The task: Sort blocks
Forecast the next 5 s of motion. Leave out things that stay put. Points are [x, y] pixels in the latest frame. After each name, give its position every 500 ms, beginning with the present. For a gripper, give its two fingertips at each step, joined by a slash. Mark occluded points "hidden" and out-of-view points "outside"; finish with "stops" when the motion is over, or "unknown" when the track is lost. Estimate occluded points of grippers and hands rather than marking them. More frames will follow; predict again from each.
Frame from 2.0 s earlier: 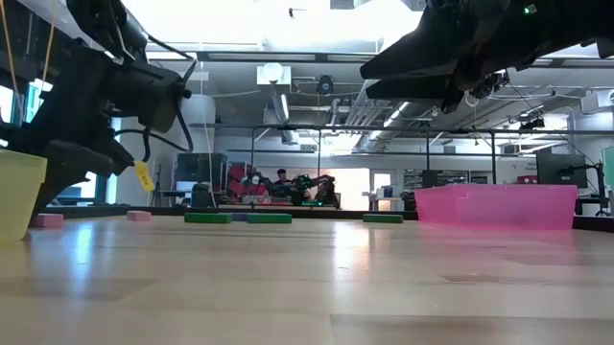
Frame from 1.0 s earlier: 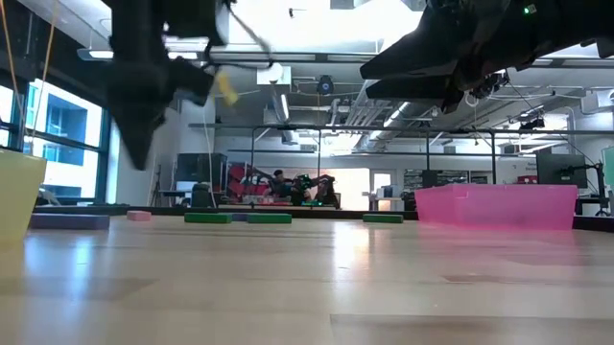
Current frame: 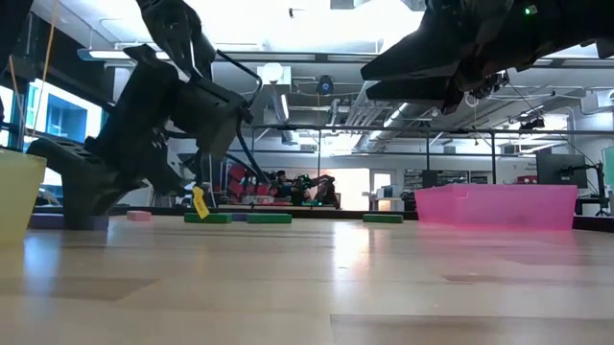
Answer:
pink block: hidden hidden [46, 220] [46, 220] [46, 220] [46, 220] [46, 220] [46, 220] [46, 220] [46, 220] [90, 206]
robot's left gripper: [93, 228]/[77, 233] [200, 154]/[195, 157] outside outside outside outside [70, 96]/[68, 93] [92, 156]/[78, 160] [64, 186]/[35, 190] [49, 218]/[16, 226] [71, 217]/[62, 221]
robot's right gripper: [364, 76]/[367, 94] [364, 79]/[368, 97] [369, 80]/[376, 92] [368, 78]/[376, 90] [368, 77]/[376, 90] [368, 77]/[375, 90] [365, 79]/[373, 92] [367, 79]/[373, 92] [384, 72]/[386, 88] stops

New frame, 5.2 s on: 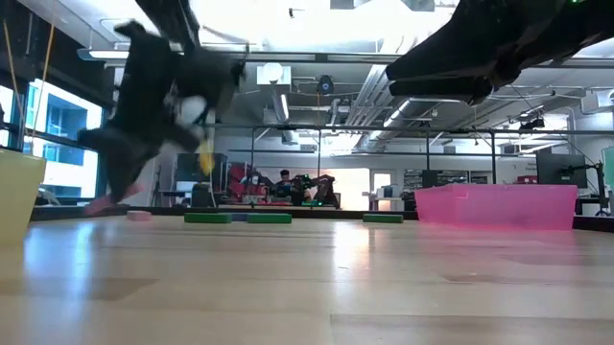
pink block: [111, 199] [264, 73] [362, 2] [362, 29] [362, 39] [380, 35] hidden hidden hidden hidden hidden
robot's left gripper: [120, 195]/[116, 199] [264, 78]/[265, 74] outside [366, 23]/[368, 11] [363, 31]/[365, 20] [362, 36]/[365, 24] [346, 69]/[354, 47] [345, 70]/[354, 51] [342, 74]/[352, 56] [322, 76]/[336, 58] [234, 157]/[244, 156]
robot's right gripper: [388, 75]/[390, 90] [388, 99]/[384, 115] [364, 47]/[363, 69] [384, 69]/[375, 82] [382, 55]/[374, 76] [350, 69]/[350, 79] [597, 78]/[578, 91] outside outside outside [556, 1]/[534, 27]

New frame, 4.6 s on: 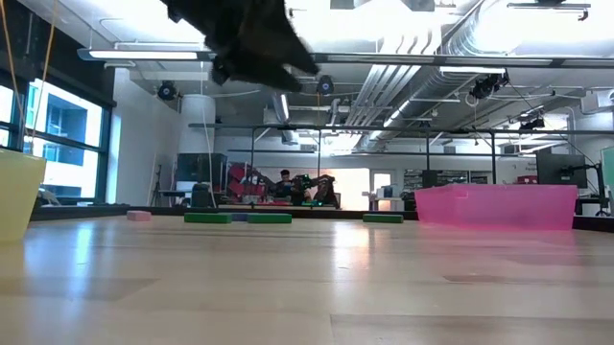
pink block: [139, 216] [139, 216] [139, 216] [139, 216] [140, 214] [150, 213] [162, 214] hidden hidden hidden hidden
green block: [208, 218] [208, 218] [208, 218] [208, 218] [208, 218] [208, 218] [210, 218] [216, 218] stops
robot's left gripper: [305, 87]/[319, 72] [215, 167]/[225, 168] [176, 184]/[181, 188] [135, 196]/[152, 202] [137, 211]/[160, 212] [145, 217]/[157, 219] [168, 206]/[170, 206] [269, 114]/[270, 111] outside outside outside
robot's right gripper: outside [503, 26]/[492, 49] [435, 37]/[427, 67] [436, 38]/[428, 68] [439, 36]/[430, 67] [448, 31]/[436, 64] [468, 3]/[455, 39] [454, 27]/[445, 55] outside outside outside

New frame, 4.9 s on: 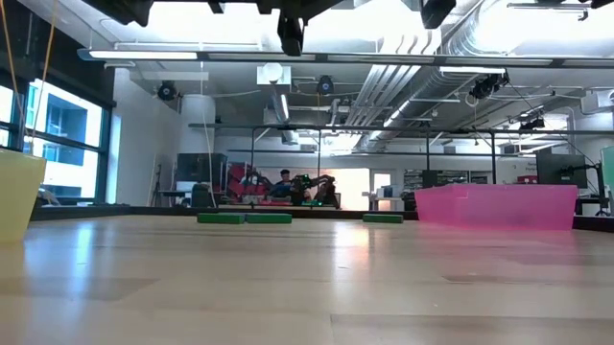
green block: [221, 218] [221, 218] [221, 218] [221, 218] [221, 218] [221, 218] [221, 218] [221, 219] [221, 220] [222, 220] [291, 162]
teal plastic bin: [610, 182] [610, 182] [610, 182] [602, 195] [597, 203] stops
robot's left gripper: outside outside [383, 14]/outside [382, 18]/outside [382, 18]/outside [372, 25]/[382, 0] [256, 118]/[266, 114] [237, 188]/[241, 193] [225, 211]/[226, 223] [222, 232]/[219, 236] [288, 182]/[288, 182]
robot's right gripper: outside outside outside outside outside outside outside outside outside outside [487, 54]/[470, 71]

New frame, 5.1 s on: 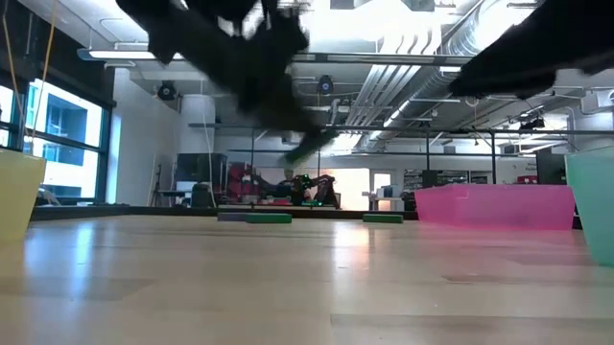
green block: [309, 148] hidden hidden hidden [478, 129] hidden hidden hidden hidden hidden hidden
robot's left gripper: [321, 146]/[321, 145] outside outside outside outside outside outside outside outside [360, 6]/outside [333, 93]/[349, 77]
robot's right gripper: [461, 75]/[451, 88] outside/[373, 33] outside outside [471, 118]/[474, 120] [490, 172]/[495, 172] [505, 205]/[511, 204] [506, 210]/[513, 208] [496, 184]/[504, 180] [466, 98]/[473, 103] [462, 49]/[459, 60]

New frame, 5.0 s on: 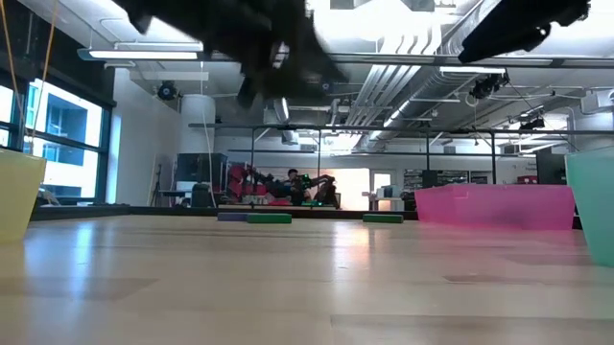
purple block: [235, 217] [235, 217] [235, 217] [235, 217] [235, 217] [247, 157] [208, 49] hidden hidden hidden hidden
robot's left gripper: [333, 93]/[349, 77] [235, 191]/[251, 192] [223, 189]/[235, 190] [227, 206]/[234, 210] [225, 217]/[228, 220] [238, 169]/[240, 171] [241, 49]/[238, 47] outside outside outside outside
robot's right gripper: [462, 49]/[459, 60] [490, 47]/[486, 59] [489, 45]/[485, 57] [489, 44]/[486, 57] [490, 44]/[486, 57] [488, 40]/[485, 54] [485, 43]/[484, 56] [483, 45]/[482, 56] [469, 63]/[471, 70] [470, 67]/[471, 76] [431, 100]/[436, 110]

